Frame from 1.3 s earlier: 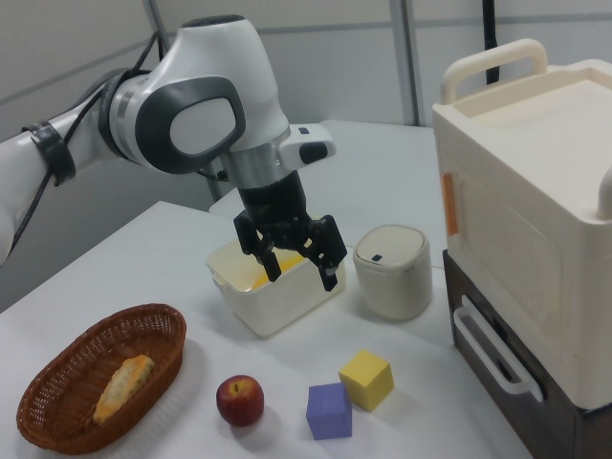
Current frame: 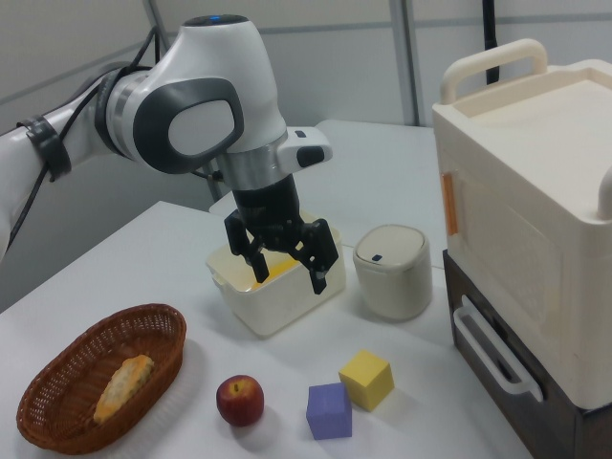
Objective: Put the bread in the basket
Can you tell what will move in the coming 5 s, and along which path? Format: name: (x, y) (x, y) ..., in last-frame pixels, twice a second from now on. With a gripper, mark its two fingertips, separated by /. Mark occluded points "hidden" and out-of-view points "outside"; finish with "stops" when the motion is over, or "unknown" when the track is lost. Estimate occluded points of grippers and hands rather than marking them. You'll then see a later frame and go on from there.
bread piece: hidden hidden hidden hidden hidden hidden hidden hidden (249, 438) (200, 388) (144, 331)
gripper: (318, 290)/(265, 281) (312, 322)/(260, 309) (300, 384)/(249, 366) (298, 388)/(246, 370) (277, 413)/(224, 392) outside/(210, 438) outside outside (266, 438)/(259, 436) (223, 351)/(218, 349) (150, 313)/(146, 311)

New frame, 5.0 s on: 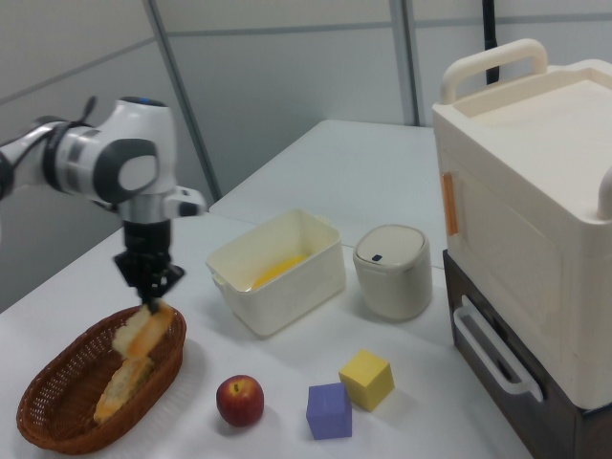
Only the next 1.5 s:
bread piece: (143, 331) (147, 337) (143, 343) (137, 345)
gripper: (152, 313)/(148, 311) (133, 306)/(111, 300) (217, 296)/(177, 288) (288, 310)/(244, 300)

